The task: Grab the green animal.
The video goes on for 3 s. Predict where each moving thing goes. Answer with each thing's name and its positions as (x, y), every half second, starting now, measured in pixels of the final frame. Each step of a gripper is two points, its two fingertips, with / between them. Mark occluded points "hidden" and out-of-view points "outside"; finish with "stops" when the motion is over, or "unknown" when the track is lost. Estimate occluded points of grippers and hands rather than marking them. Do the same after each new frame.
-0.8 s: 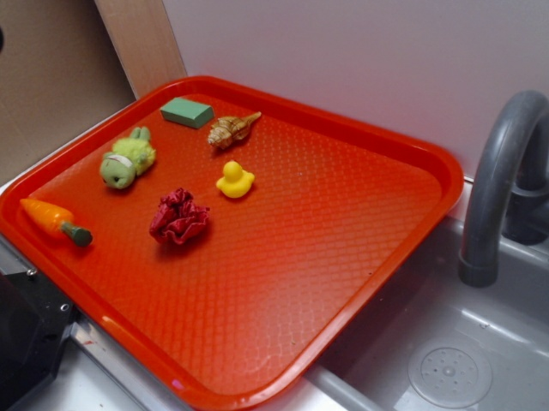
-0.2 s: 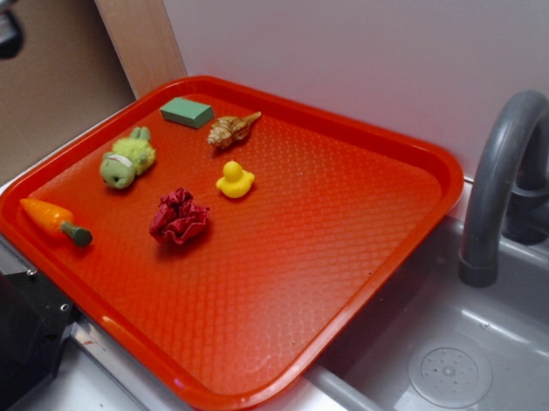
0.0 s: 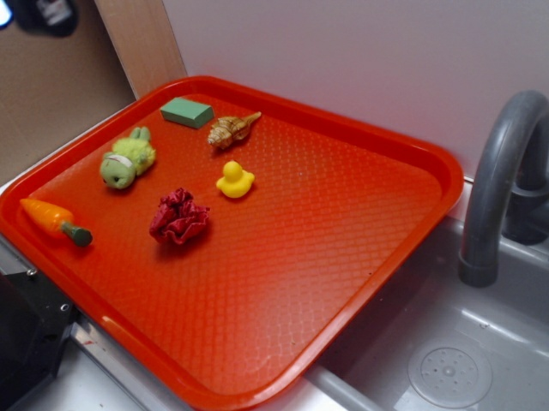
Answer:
green plush animal: (128, 160) (128, 160) (128, 160) (128, 159) (120, 153) (113, 114) (116, 80)
robot's right gripper: (3, 22)/(54, 27) (43, 19)/(103, 19) (78, 95)/(129, 105) (97, 142)/(147, 154) (108, 156)/(152, 165) (106, 114)/(137, 130) (100, 54)/(127, 74)

